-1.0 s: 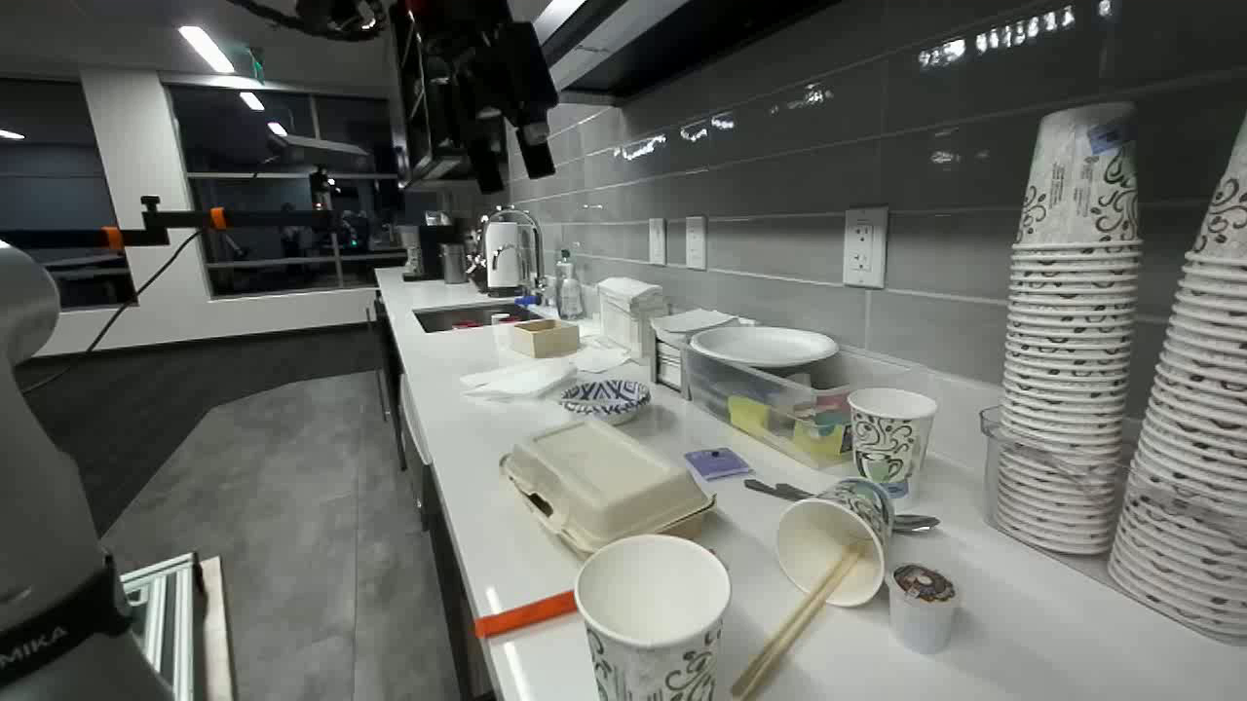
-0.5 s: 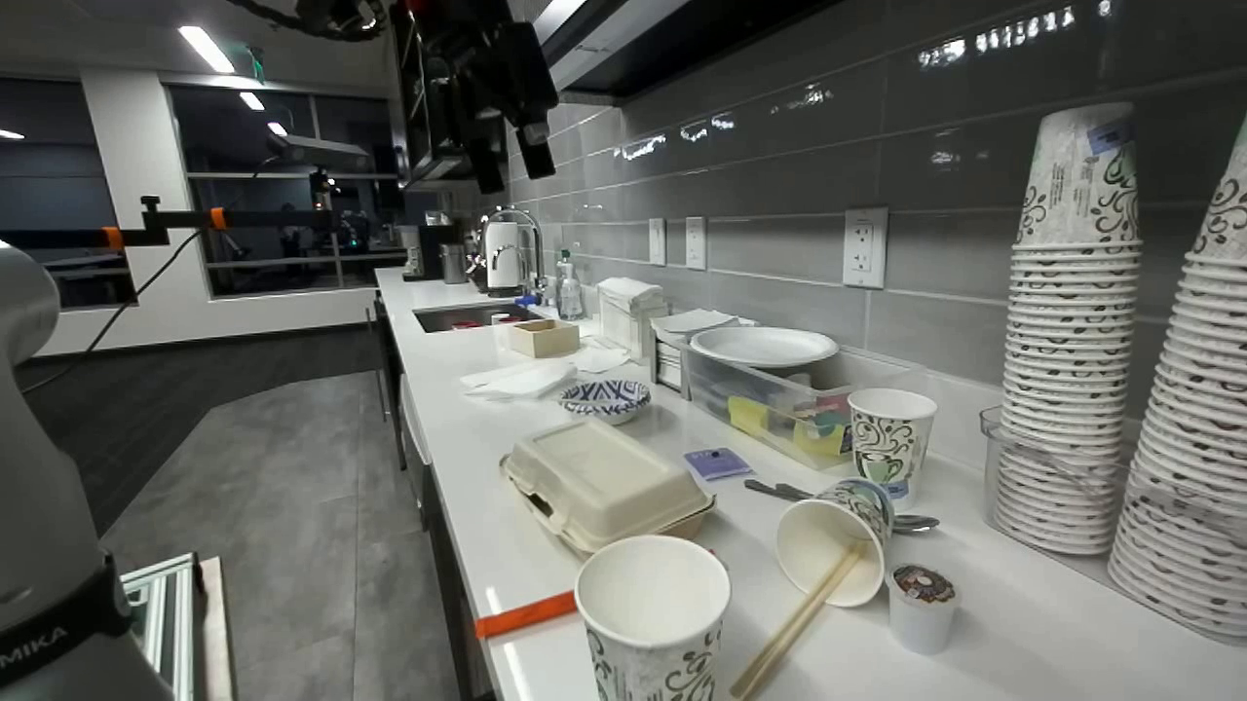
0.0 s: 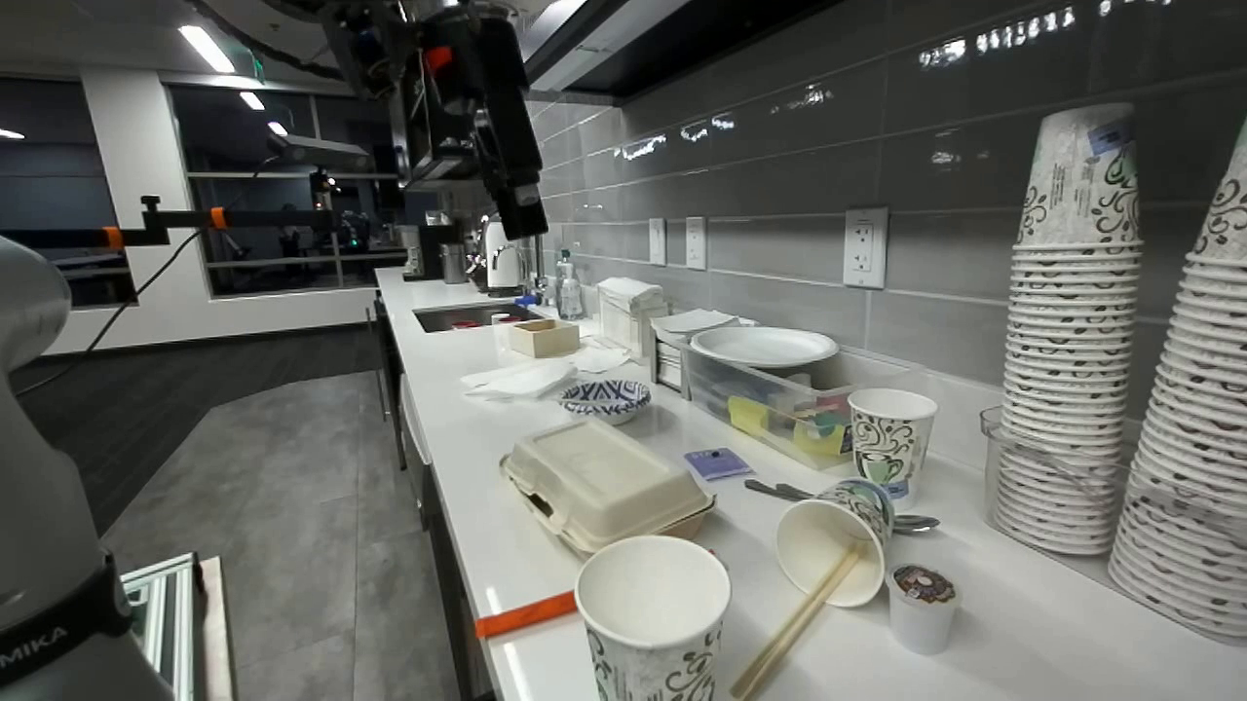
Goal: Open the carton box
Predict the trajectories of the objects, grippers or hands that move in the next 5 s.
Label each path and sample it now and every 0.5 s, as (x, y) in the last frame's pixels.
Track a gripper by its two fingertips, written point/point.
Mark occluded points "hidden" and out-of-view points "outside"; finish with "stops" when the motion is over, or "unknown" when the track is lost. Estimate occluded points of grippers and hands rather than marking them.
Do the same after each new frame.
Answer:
gripper: (538, 230)/(519, 236) (530, 360)/(545, 337) (550, 435)/(584, 391) (554, 432)/(588, 389) (539, 462)/(586, 417) (536, 486)/(590, 438) (565, 491)/(604, 446) (594, 467)/(606, 450) (595, 470)/(603, 456) (576, 419)/(579, 412) (580, 404)/(584, 394)

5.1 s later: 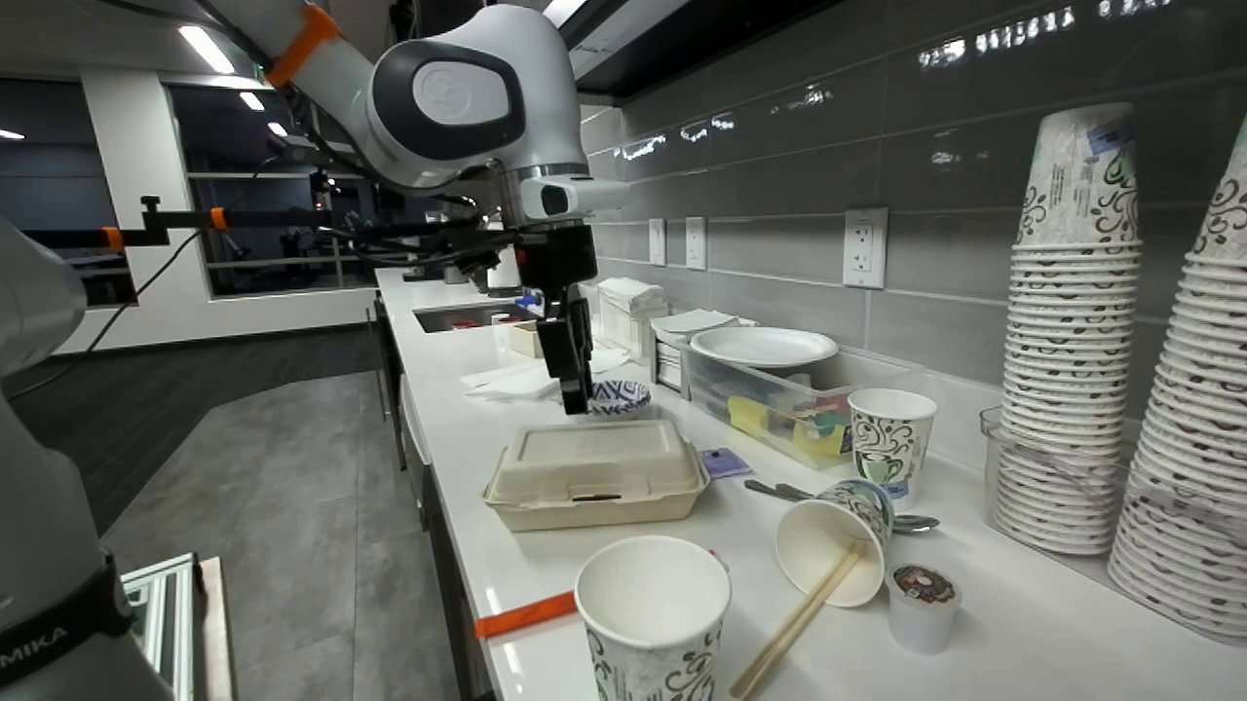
beige clamshell carton box: (594, 475) (594, 475) (604, 472) (617, 463) (623, 450) (628, 437) (637, 425) (649, 415) (646, 417) (633, 438) (625, 451)
gripper: (579, 410)/(585, 397) (569, 467)/(585, 440) (586, 466)/(593, 451) (594, 441)/(595, 439) (583, 418)/(583, 416) (589, 368)/(589, 368) (597, 332)/(596, 333) (591, 315)/(591, 317) (585, 327)/(585, 331) (591, 309)/(585, 337) (544, 297)/(536, 338)

